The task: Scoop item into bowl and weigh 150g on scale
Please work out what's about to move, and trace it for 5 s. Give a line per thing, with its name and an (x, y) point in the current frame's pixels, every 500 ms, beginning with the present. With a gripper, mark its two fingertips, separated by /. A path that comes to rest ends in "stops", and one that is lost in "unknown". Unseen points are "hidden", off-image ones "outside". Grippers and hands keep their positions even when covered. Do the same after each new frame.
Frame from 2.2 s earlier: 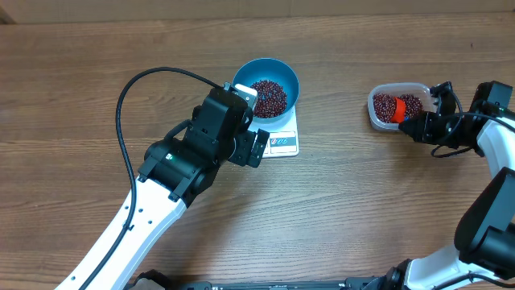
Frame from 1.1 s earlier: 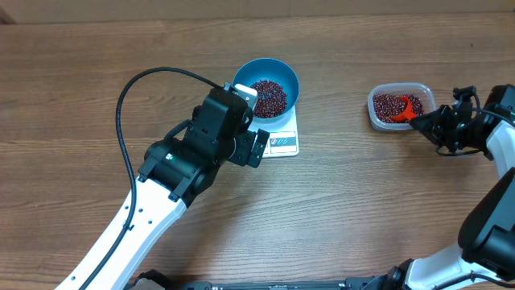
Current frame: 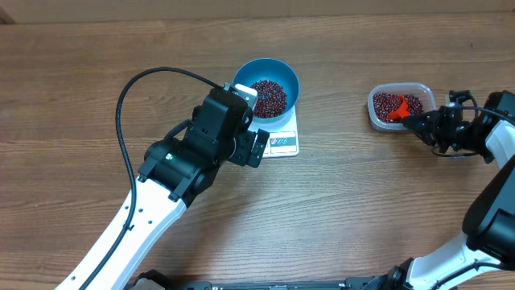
orange measuring scoop: (398, 110) (398, 110) (404, 107) (406, 103) (407, 93) (406, 85) (359, 86) (332, 84) (313, 81) (293, 78) (281, 76)
robot's right gripper: (404, 122)/(404, 122) (409, 124)/(409, 124) (412, 123)/(412, 123) (419, 121)/(419, 121) (421, 113)/(421, 113) (422, 108)/(422, 108) (377, 105)/(377, 105) (347, 108)/(347, 108) (339, 98)/(339, 98) (316, 94)/(316, 94) (298, 93)/(298, 93)

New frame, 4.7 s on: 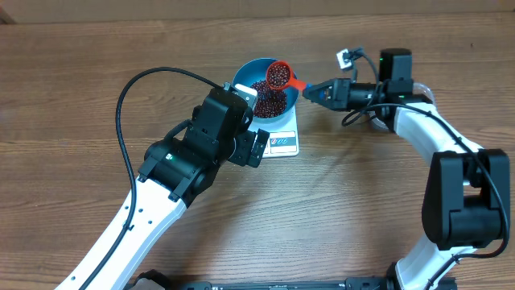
orange measuring scoop: (284, 77) (278, 75) (274, 73) (275, 71) (281, 68) (307, 59) (339, 65) (375, 79) (411, 94) (405, 98) (401, 102)
robot's right gripper: (306, 93)/(306, 93) (300, 89)/(300, 89) (300, 88)/(300, 88) (302, 75)/(302, 74) (305, 86)/(305, 86) (322, 79)/(322, 79) (366, 79)/(366, 79) (407, 98)/(407, 98) (417, 114)/(417, 114) (410, 118)/(411, 118) (406, 124)/(406, 124)

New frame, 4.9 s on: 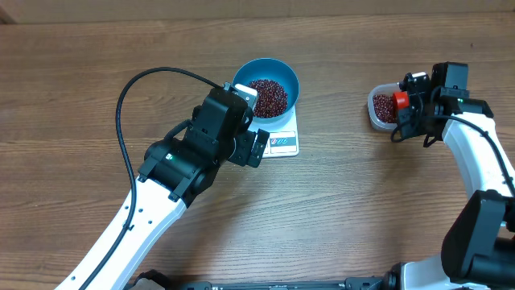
orange measuring scoop: (401, 101) (401, 105) (398, 107) (396, 108) (394, 109) (393, 110) (391, 111) (392, 111) (392, 110) (389, 108) (395, 106)
robot's right gripper: (407, 122)/(407, 122) (405, 126)/(405, 126) (407, 126)/(407, 126) (399, 126)/(399, 126) (396, 126)/(396, 125) (399, 125)/(399, 125) (395, 126)/(395, 126) (406, 126)/(406, 126) (401, 126)/(401, 126) (399, 123)/(399, 123) (402, 120)/(402, 120)

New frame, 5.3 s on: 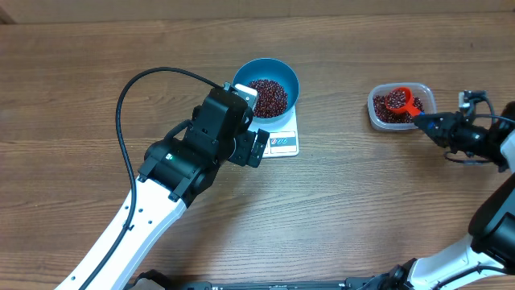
orange measuring scoop: (403, 103) (404, 99) (388, 92) (350, 85) (312, 78) (288, 72) (292, 69) (293, 68) (281, 75) (279, 73) (281, 67)
robot's right gripper: (415, 120)/(415, 120) (417, 117)/(417, 117) (412, 111)/(412, 111) (365, 106)/(365, 106) (333, 93)/(333, 93) (310, 89)/(310, 89) (311, 89)/(311, 89) (313, 88)/(313, 88) (306, 92)/(306, 92) (306, 90)/(306, 90) (309, 83)/(309, 83)

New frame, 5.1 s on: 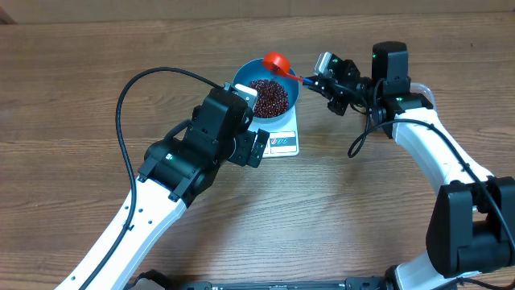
orange measuring scoop: (281, 66) (282, 64) (289, 58) hidden hidden (417, 95) (405, 105) (402, 106) (399, 107) (392, 106) (369, 94)
robot's right gripper: (309, 80)/(309, 80) (310, 79)/(310, 79) (312, 79)/(312, 79) (352, 74)/(352, 74) (392, 102)/(392, 102) (424, 117)/(424, 117) (408, 126)/(408, 126) (399, 126)/(399, 126) (393, 127)/(393, 127) (408, 123)/(409, 123) (417, 119)/(417, 119)

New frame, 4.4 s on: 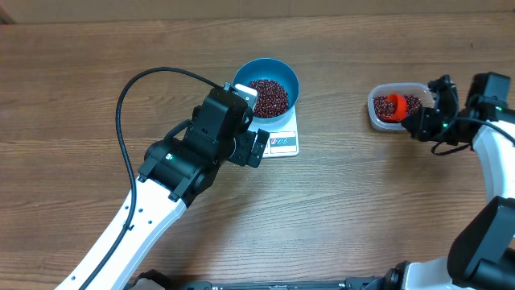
orange measuring scoop: (397, 108) (374, 96) (351, 85) (328, 73) (306, 73) (283, 72) (278, 71) (278, 70) (278, 71) (281, 71) (282, 70)
robot's right gripper: (406, 123)/(406, 123) (416, 120)/(416, 120) (398, 111)/(398, 111) (347, 92)/(347, 92) (306, 89)/(306, 89) stops

